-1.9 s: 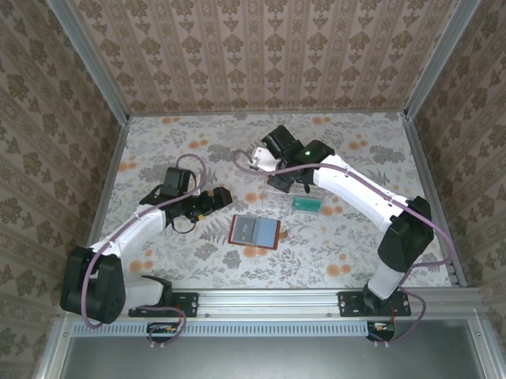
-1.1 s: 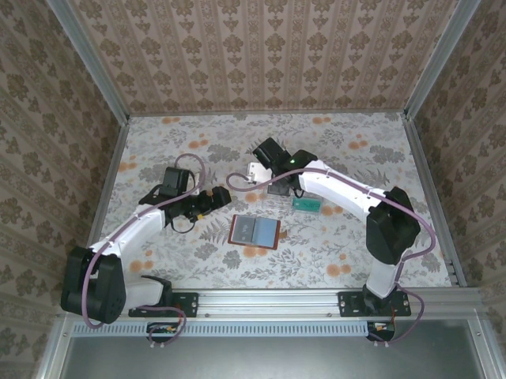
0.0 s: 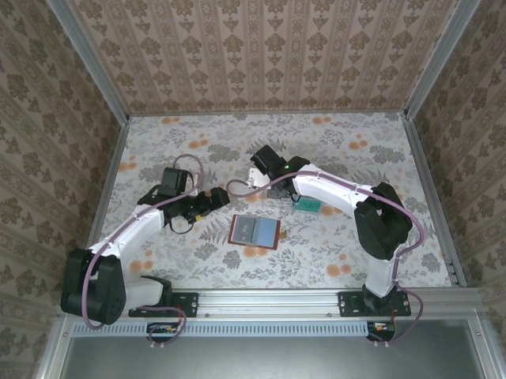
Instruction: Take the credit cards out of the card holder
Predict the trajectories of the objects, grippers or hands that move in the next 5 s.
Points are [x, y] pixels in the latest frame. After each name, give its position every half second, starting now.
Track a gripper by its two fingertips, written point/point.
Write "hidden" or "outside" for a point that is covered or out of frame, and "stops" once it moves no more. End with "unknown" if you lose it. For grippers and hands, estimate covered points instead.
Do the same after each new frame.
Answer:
gold card with black stripe: [278, 191] [278, 188] [278, 187] [278, 186] [279, 185] [280, 184] [281, 182] stops
robot's left gripper: [208, 212]/[228, 201] [207, 212]/[227, 201] [207, 213]/[227, 202] [207, 213]/[227, 202] [207, 213]/[227, 202] [207, 213]/[227, 202] [207, 214]/[227, 203] [221, 216]/[232, 210] [235, 223]/[239, 222] [235, 227]/[241, 225] [237, 229]/[244, 227]
robot's right gripper: [278, 184]/[279, 180] [280, 178]/[281, 172] [280, 177]/[281, 171] [280, 180]/[283, 169] [280, 186]/[284, 175] [284, 180]/[288, 169] [284, 178]/[289, 167] [279, 184]/[284, 180] [277, 230]/[279, 229] [275, 235]/[278, 234] [275, 236]/[278, 235]

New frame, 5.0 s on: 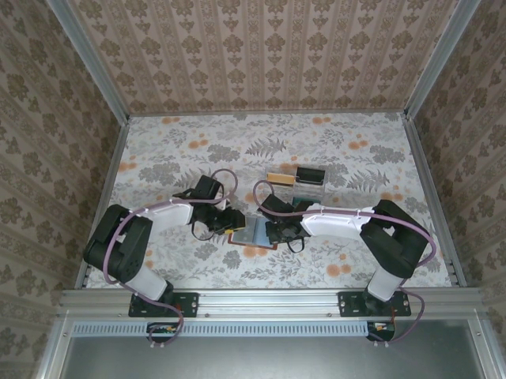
robot's left gripper: [237, 229]/[245, 226] [239, 228]/[253, 223] [240, 227]/[257, 220] [234, 224]/[249, 218] [235, 228]/[239, 226] [237, 230]/[239, 229] stops
robot's right gripper: [275, 235]/[278, 235] [275, 236]/[278, 235] [274, 235]/[279, 235] [273, 223]/[280, 223] [256, 224]/[259, 225] [257, 227]/[260, 228] [256, 227]/[258, 228] [256, 227]/[256, 227] [262, 228]/[264, 228] [257, 227]/[261, 229] [259, 226]/[259, 226]

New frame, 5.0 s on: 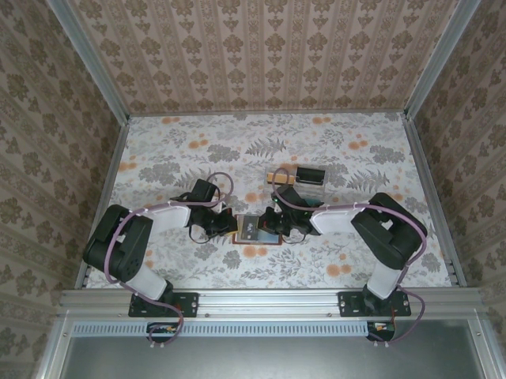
black VIP card: [251, 227] [259, 227] [270, 229] [278, 208] [297, 189] [305, 184] [310, 184] [311, 184] [310, 183] [309, 181] [310, 177]
robot's left gripper: [237, 231]/[237, 230] [237, 231]/[237, 231] [236, 231]/[237, 231] [235, 230]/[236, 229] [219, 213]/[237, 205] stops
robot's right gripper: [259, 226]/[259, 226] [269, 225]/[269, 225] [276, 226]/[276, 226] [283, 215]/[283, 215] [294, 183]/[295, 183] [304, 175]/[304, 175] [309, 174]/[309, 173] [311, 176]/[311, 176] [309, 179]/[310, 172] [309, 177]/[310, 170] [301, 175]/[305, 170]

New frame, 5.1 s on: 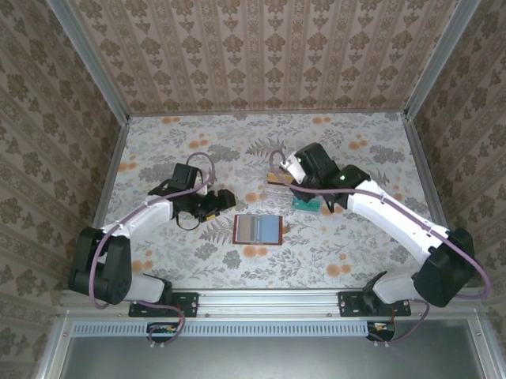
robot's left gripper: [219, 213]/[235, 205] [237, 222]/[242, 220] [238, 228]/[243, 226] [239, 232]/[246, 229] [241, 231]/[258, 224] [243, 228]/[262, 221] [247, 228]/[264, 221] [260, 228]/[275, 223] [268, 228]/[283, 223] [270, 230]/[286, 225] [262, 219]/[278, 215]
robot's right gripper: [296, 185]/[300, 180] [282, 224]/[285, 224] [277, 234]/[279, 234] [276, 236]/[278, 235] [275, 236]/[277, 236] [275, 236]/[278, 236] [274, 236]/[277, 236] [285, 235]/[288, 235] [293, 234]/[296, 234] [293, 229]/[296, 229] [291, 229]/[295, 230]

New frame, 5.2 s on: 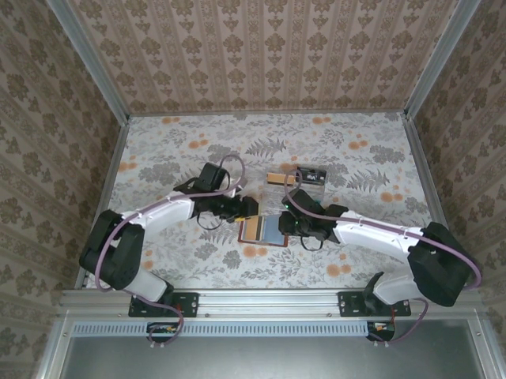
robot's left gripper: [250, 217]/[260, 214] [246, 228]/[248, 227] [246, 232]/[247, 232] [247, 232]/[248, 231] [247, 231]/[247, 231] [247, 231]/[247, 231] [247, 231]/[247, 231] [246, 231]/[246, 231] [245, 231]/[248, 230] [240, 226]/[245, 223] [242, 229]/[244, 228]
robot's right gripper: [282, 224]/[286, 224] [261, 220]/[266, 221] [261, 226]/[264, 228] [262, 229]/[265, 231] [266, 230]/[267, 230] [265, 228]/[269, 230] [262, 228]/[265, 229] [262, 228]/[263, 228] [268, 228]/[269, 228] [257, 221]/[258, 222] [259, 226]/[261, 227]

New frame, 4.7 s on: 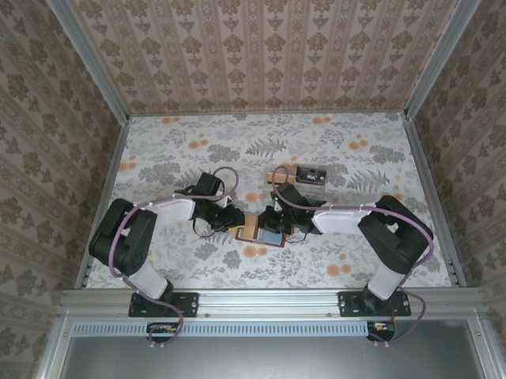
gold card with black stripe: [251, 227] [254, 227] [257, 227] [258, 227] [257, 227] [256, 227] [256, 227] [257, 227] stops
robot's right gripper: [258, 225]/[260, 225] [261, 228]/[263, 229] [264, 229]/[266, 230] [268, 230]/[270, 231] [270, 229]/[273, 230] [265, 229]/[269, 230] [263, 227]/[267, 229] [264, 228]/[265, 229] [272, 228]/[272, 228] [268, 227]/[272, 229] [265, 228]/[268, 229]

